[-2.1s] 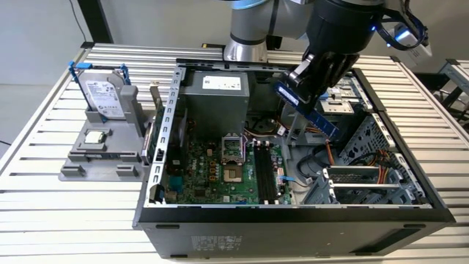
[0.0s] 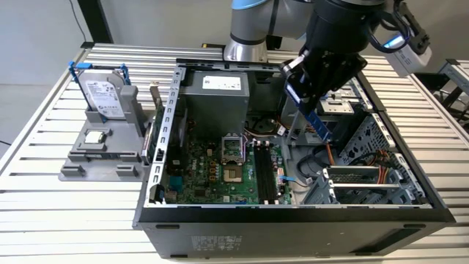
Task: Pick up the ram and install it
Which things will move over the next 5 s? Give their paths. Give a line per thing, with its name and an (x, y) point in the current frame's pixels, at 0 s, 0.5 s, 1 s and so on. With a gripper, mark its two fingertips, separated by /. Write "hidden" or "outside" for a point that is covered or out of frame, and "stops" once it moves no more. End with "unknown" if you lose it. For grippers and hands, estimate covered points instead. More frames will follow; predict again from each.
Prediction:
blue RAM stick: (307, 110) (307, 110) (307, 110) (308, 111) (308, 111) (307, 111) (306, 113) (304, 115) (302, 121) (300, 125) (298, 129)
gripper: (306, 109)/(306, 109) (306, 109)/(306, 109) (306, 110)/(306, 110) (306, 110)/(306, 110) (306, 110)/(306, 110) (306, 110)/(306, 110) (305, 110)/(305, 110) (302, 113)/(302, 113) (300, 117)/(300, 117) (299, 120)/(299, 120) (299, 122)/(299, 122)

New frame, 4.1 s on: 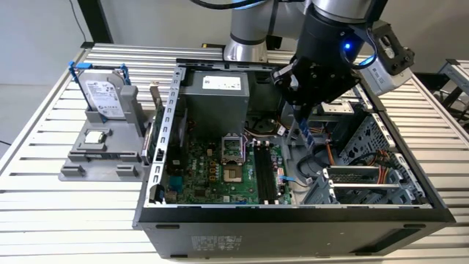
blue RAM stick: (301, 122) (300, 126) (298, 129) (295, 131) (292, 134) (288, 137) (287, 139) (286, 140) (285, 142) (284, 145) (282, 149)
gripper: (300, 117)/(300, 117) (299, 120)/(299, 120) (298, 123)/(298, 123) (295, 127)/(295, 127) (292, 131)/(292, 131) (289, 134)/(289, 134) (286, 136)/(286, 136) (286, 137)/(286, 137) (285, 140)/(285, 140) (284, 142)/(284, 142) (283, 146)/(283, 146)

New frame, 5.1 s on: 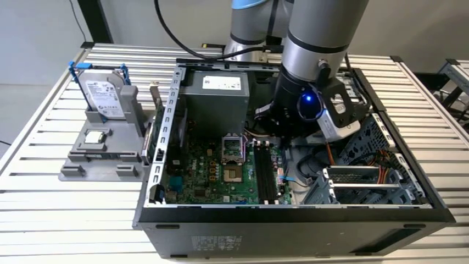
blue RAM stick: (282, 150) (281, 154) (280, 157) (279, 159) (278, 161) (277, 163) (276, 165) (276, 166) stops
gripper: (282, 146)/(282, 146) (282, 151)/(282, 151) (281, 155)/(281, 155) (280, 157)/(280, 157) (278, 159)/(278, 159) (276, 161)/(276, 161) (275, 162)/(275, 162) stops

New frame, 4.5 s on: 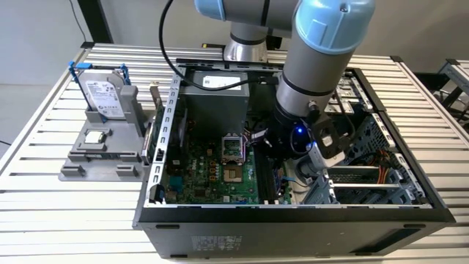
gripper: (275, 166)/(275, 166) (275, 166)/(275, 166) (274, 167)/(274, 167) (274, 167)/(274, 167) (274, 167)/(274, 167) (274, 167)/(274, 167) (274, 168)/(274, 168) (274, 168)/(274, 168) (274, 169)/(274, 169) (274, 169)/(274, 169) (291, 167)/(259, 166)

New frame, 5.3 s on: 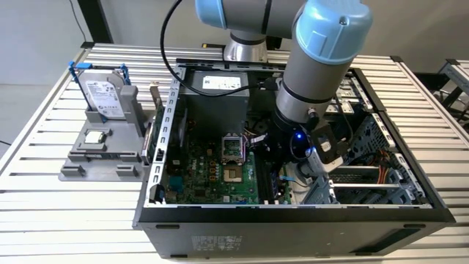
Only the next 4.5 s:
gripper: (295, 166)/(255, 165) (297, 162)/(256, 161) (299, 157)/(257, 156) (277, 160)/(277, 160) stops

